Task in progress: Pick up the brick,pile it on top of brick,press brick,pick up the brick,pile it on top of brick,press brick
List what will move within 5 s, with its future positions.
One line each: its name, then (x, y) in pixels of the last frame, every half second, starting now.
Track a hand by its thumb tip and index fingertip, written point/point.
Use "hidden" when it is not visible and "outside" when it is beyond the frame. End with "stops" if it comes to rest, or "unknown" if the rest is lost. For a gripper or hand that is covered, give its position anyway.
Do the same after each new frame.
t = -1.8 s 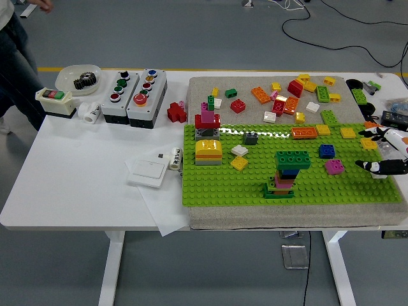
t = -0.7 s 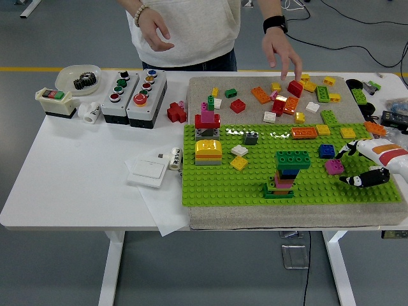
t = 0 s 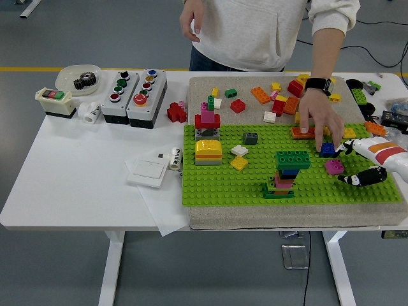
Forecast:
pink square brick: (334, 167) (334, 167) (334, 167) (334, 167) (334, 168) (334, 168) (334, 161) (337, 146) (337, 121) (314, 136) (297, 153)
blue square brick: (328, 150) (336, 143) (336, 143) (336, 143) (336, 144) (337, 144) (337, 145) (337, 145) (337, 145) (337, 145) hidden
white and black robot hand: (337, 178)/(333, 156) (337, 179)/(330, 155) (335, 180)/(327, 156) (335, 181)/(329, 158) (334, 179)/(330, 160) (332, 175)/(330, 160) (331, 167)/(330, 153) (333, 152)/(332, 137) (334, 129)/(332, 113) (311, 145)/(307, 128) (295, 163)/(289, 145)
human hand with bead bracelet on the left: (197, 33)/(199, 41) (209, 34)/(210, 42) (202, 45)/(204, 51) (193, 62)/(179, 61) (192, 73)/(174, 68) outside outside outside outside outside (221, 79)/(213, 80)
human hand with black watch on the right: (304, 132)/(319, 150) (308, 116)/(324, 135) (313, 98)/(334, 113) (312, 100)/(334, 114) (313, 101)/(334, 115) (314, 101)/(334, 115) (314, 101)/(334, 115) (314, 101)/(334, 114) (314, 101)/(333, 113) (314, 101)/(333, 113) (313, 100)/(331, 112)

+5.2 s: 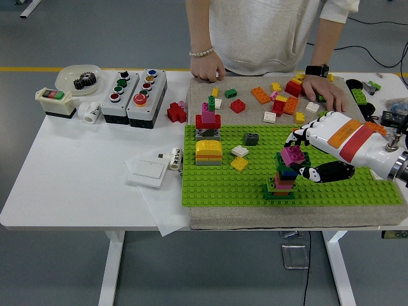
pink square brick: (293, 156) (289, 154) (291, 154) (291, 153) (297, 138) (310, 138) (317, 143) (318, 139) (309, 142) (297, 148) (291, 151)
white and black robot hand: (291, 165)/(284, 147) (288, 164)/(282, 145) (288, 163)/(283, 145) (289, 162)/(284, 143) (291, 147)/(292, 128) (304, 145)/(307, 128) (310, 150)/(315, 132) (310, 146)/(317, 129) (301, 149)/(307, 131) (290, 156)/(294, 138) (285, 159)/(286, 141)
human hand with bead bracelet on the left: (221, 80)/(214, 82) (221, 80)/(214, 83) (220, 80)/(214, 84) (220, 80)/(214, 84) (220, 80)/(214, 84) (220, 80)/(214, 84) (213, 78)/(208, 81) (179, 72)/(174, 72) (148, 74)/(131, 71) stops
human hand with black watch on the right: (312, 100)/(330, 112) (311, 100)/(330, 111) (311, 100)/(330, 111) (311, 100)/(329, 110) (311, 100)/(329, 108) (311, 100)/(328, 107) (311, 100)/(328, 110) (310, 100)/(328, 108) (311, 100)/(328, 105) stops

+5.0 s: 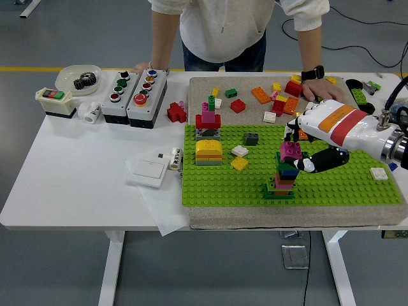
pink square brick: (291, 151) (279, 154) (273, 155) (275, 153) (280, 151) (286, 151) (290, 152) (292, 152) stops
white and black robot hand: (285, 159)/(286, 141) (273, 163)/(273, 143) (268, 164)/(268, 145) (270, 161)/(270, 142) (274, 158)/(276, 140) (279, 159)/(281, 140) (284, 160)/(286, 142) (286, 160)/(288, 142) (289, 160)/(291, 142) stops

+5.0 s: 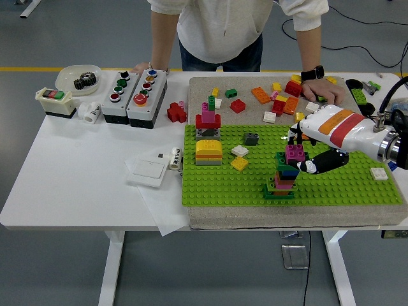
white and black robot hand: (289, 162)/(290, 144) (289, 164)/(289, 145) (290, 166)/(290, 146) (291, 166)/(290, 145) (289, 166)/(286, 142) (284, 166)/(282, 139) (280, 170)/(279, 143) (281, 171)/(281, 148) (285, 168)/(286, 147) (288, 166)/(289, 147) (291, 166)/(293, 149)
human hand with black watch on the right: (313, 101)/(331, 105) (313, 101)/(331, 105) (313, 101)/(331, 105) (313, 101)/(331, 104) (313, 101)/(331, 104) (313, 101)/(331, 104) (313, 98)/(331, 105) (317, 90)/(332, 103) (312, 100)/(318, 117) (265, 139)/(274, 157) (264, 140)/(273, 161)

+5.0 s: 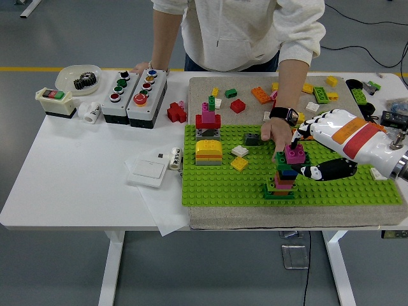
blue square brick: hidden hidden hidden hidden hidden hidden (322, 176) (323, 175) (328, 167) (330, 158) (330, 158)
white and black robot hand: (291, 166)/(293, 149) (293, 168)/(295, 152) (293, 170)/(295, 152) (293, 171)/(295, 153) (294, 170)/(296, 152) (294, 166)/(296, 149) (303, 138)/(307, 121) (340, 118)/(345, 101) (365, 139)/(370, 121) (356, 158)/(360, 140) (340, 163)/(341, 137)
human hand with black watch on the right: (264, 140)/(273, 161) (265, 143)/(276, 163) (263, 144)/(273, 169) (277, 136)/(293, 154) (321, 126)/(347, 134) (315, 159)/(337, 158) (302, 145)/(329, 141) (301, 145)/(323, 150) (315, 163)/(339, 163) (309, 138)/(344, 143) (300, 116)/(330, 125)

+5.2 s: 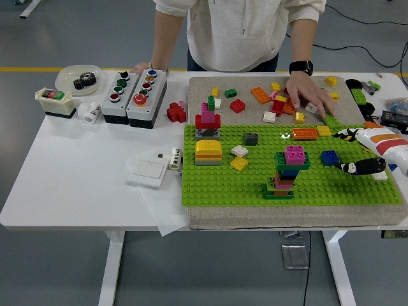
blue square brick: (330, 158) (330, 158) (330, 158) (330, 158) (330, 158) (330, 158) (330, 158) (330, 159) (331, 156) (332, 134) (333, 119)
white and black robot hand: (334, 164)/(333, 136) (324, 166)/(322, 138) (317, 164)/(316, 141) (325, 164)/(324, 143) (326, 165)/(326, 147) (327, 166)/(328, 150) (329, 166)/(331, 152) (328, 166)/(331, 152) (328, 163)/(332, 149) (330, 142)/(334, 127) (331, 127)/(335, 110)

